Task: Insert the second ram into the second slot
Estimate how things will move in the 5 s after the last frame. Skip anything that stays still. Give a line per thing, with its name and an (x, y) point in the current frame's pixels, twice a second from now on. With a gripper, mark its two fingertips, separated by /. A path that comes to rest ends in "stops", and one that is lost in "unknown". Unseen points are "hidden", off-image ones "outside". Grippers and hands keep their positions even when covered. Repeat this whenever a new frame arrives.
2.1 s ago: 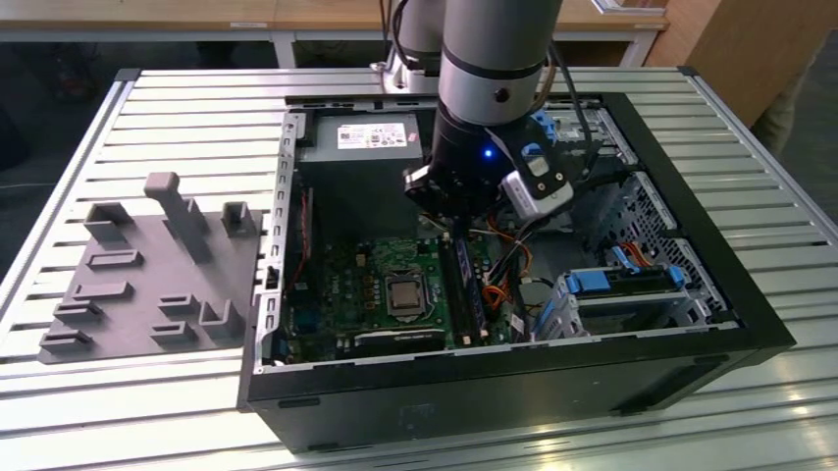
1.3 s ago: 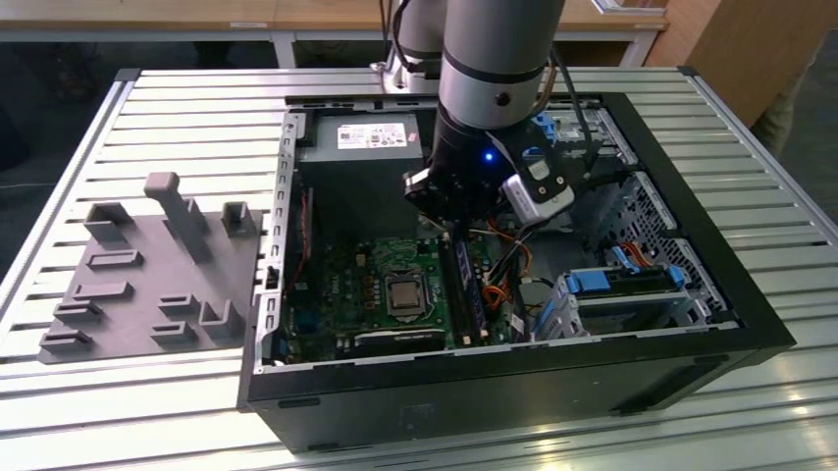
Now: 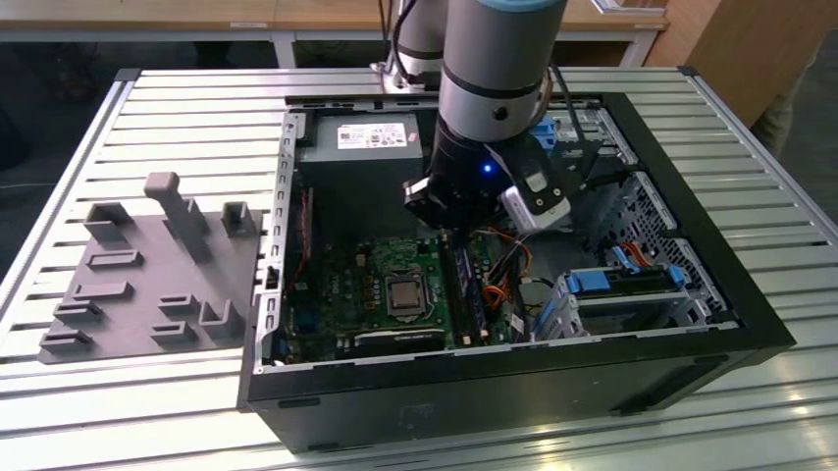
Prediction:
dark RAM stick: (466, 273) (466, 275) (467, 278) (467, 280) (467, 281) (468, 283) (468, 286) stops
black robot gripper: (456, 258)/(467, 256) (457, 260)/(468, 259) (457, 264)/(469, 262) (457, 267)/(469, 266) (458, 269)/(469, 268) (458, 271)/(470, 270) (459, 275)/(471, 273) (460, 278)/(472, 276) (460, 280)/(472, 279) stops

